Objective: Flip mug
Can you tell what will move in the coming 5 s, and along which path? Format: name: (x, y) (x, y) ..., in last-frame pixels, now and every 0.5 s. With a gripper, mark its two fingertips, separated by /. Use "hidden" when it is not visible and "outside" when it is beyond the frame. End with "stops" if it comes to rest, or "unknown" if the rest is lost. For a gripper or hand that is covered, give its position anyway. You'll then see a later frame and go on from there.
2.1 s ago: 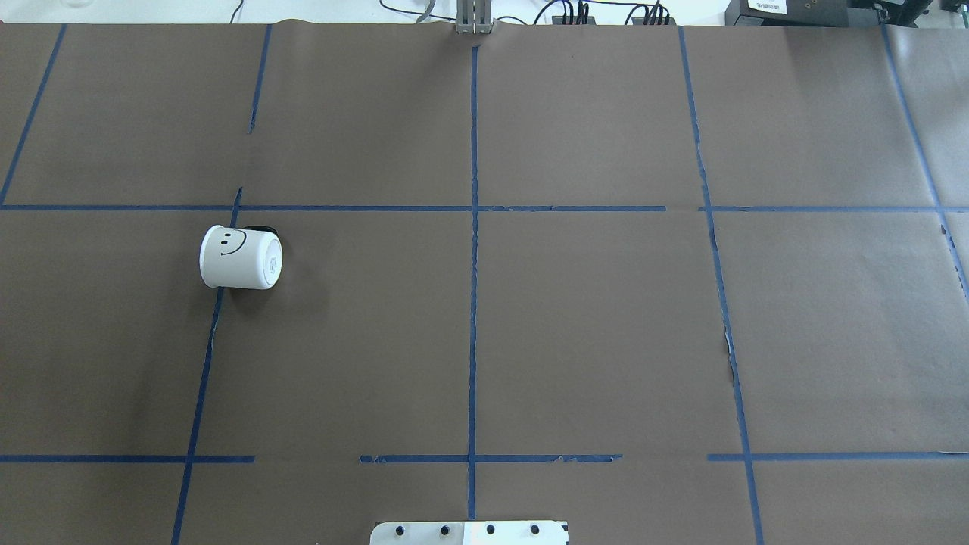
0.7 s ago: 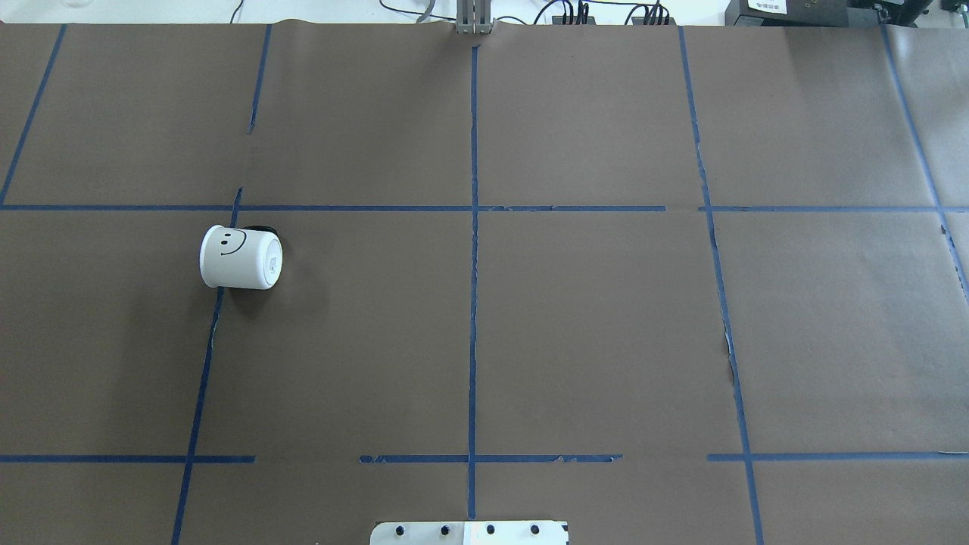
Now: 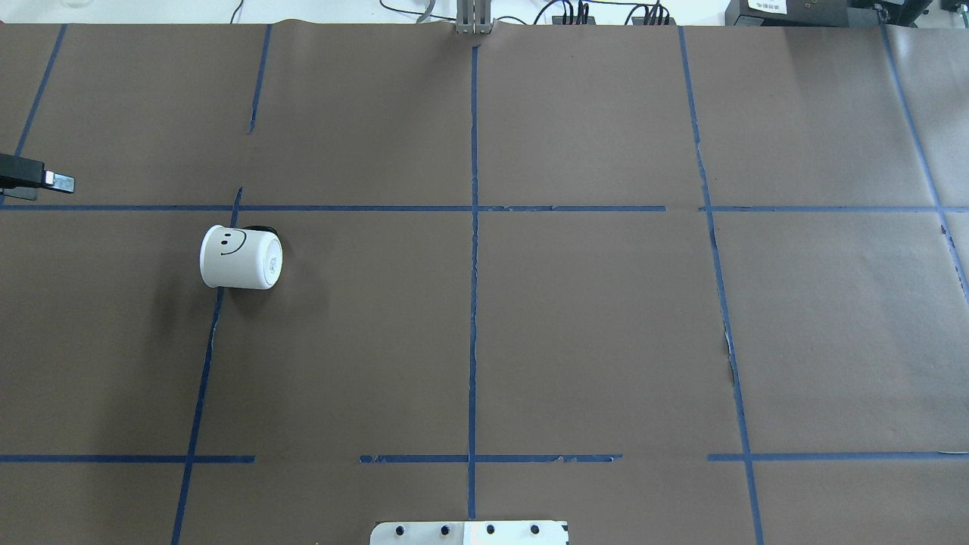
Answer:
white smiley mug: (241, 257) (241, 257) (241, 257) (241, 257) (241, 257) (242, 258) (244, 260) (248, 260) (255, 258) (279, 242) (323, 214)
robot's left gripper: (33, 191)/(68, 186) (86, 222)/(111, 207) (157, 236)/(176, 218) (204, 255)/(224, 242) (210, 269)/(231, 260) (224, 260)/(244, 250) (237, 256)/(249, 250) (253, 254)/(258, 251) (269, 248)/(270, 247) (298, 226)/(300, 225) (343, 199)/(346, 197)

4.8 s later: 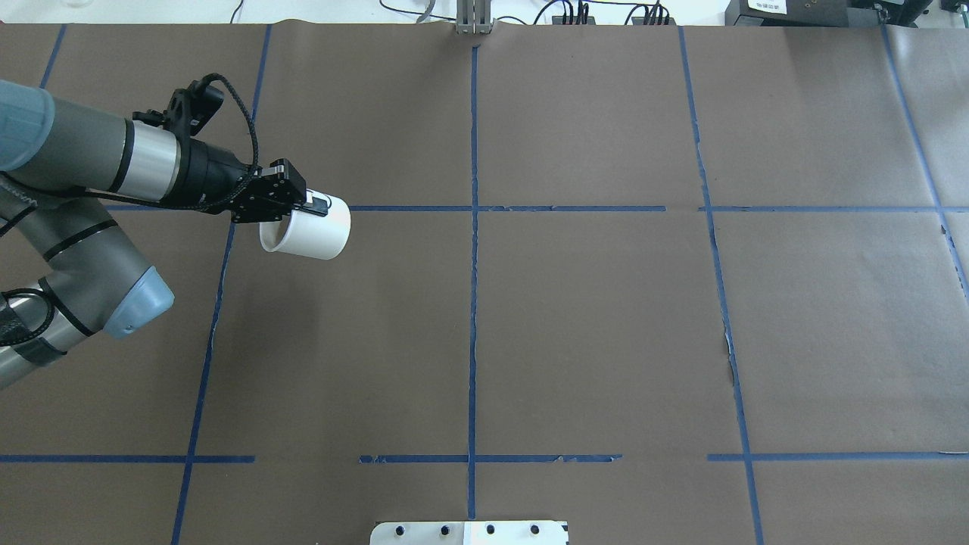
white smiley mug: (304, 226) (355, 195) (400, 200) (435, 225) (460, 250) (470, 264) (470, 270) (471, 275) stops
robot's left gripper: (325, 210)/(327, 209) (379, 176)/(382, 174) (430, 178)/(433, 176) (472, 227)/(476, 226) (497, 248)/(500, 248) (498, 264)/(501, 264) (499, 274)/(502, 274) (497, 280)/(502, 280) (480, 279)/(523, 282) (469, 235)/(533, 235) (377, 167)/(443, 179)

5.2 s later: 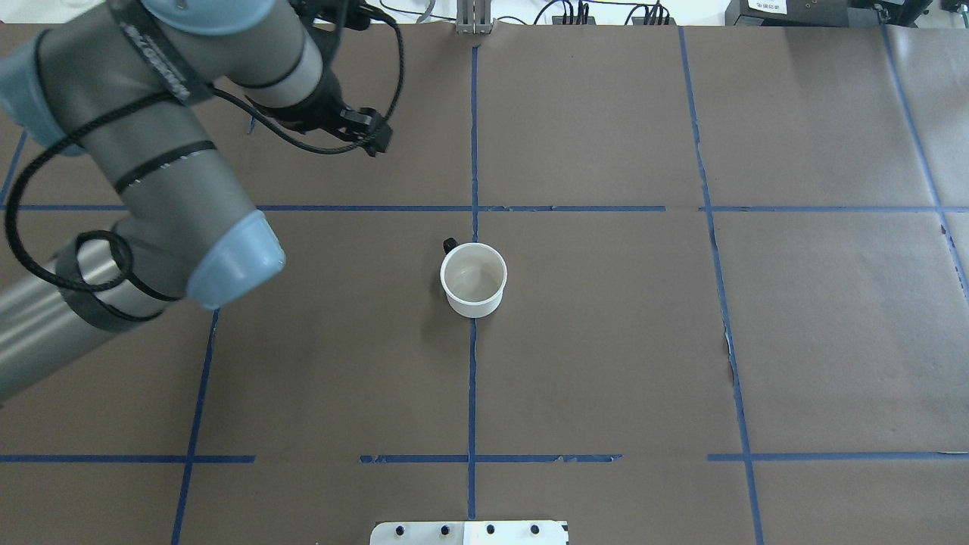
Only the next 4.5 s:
robot's left gripper: (311, 129)/(375, 150) (146, 78)/(204, 107) outside/(5, 133) outside outside stops

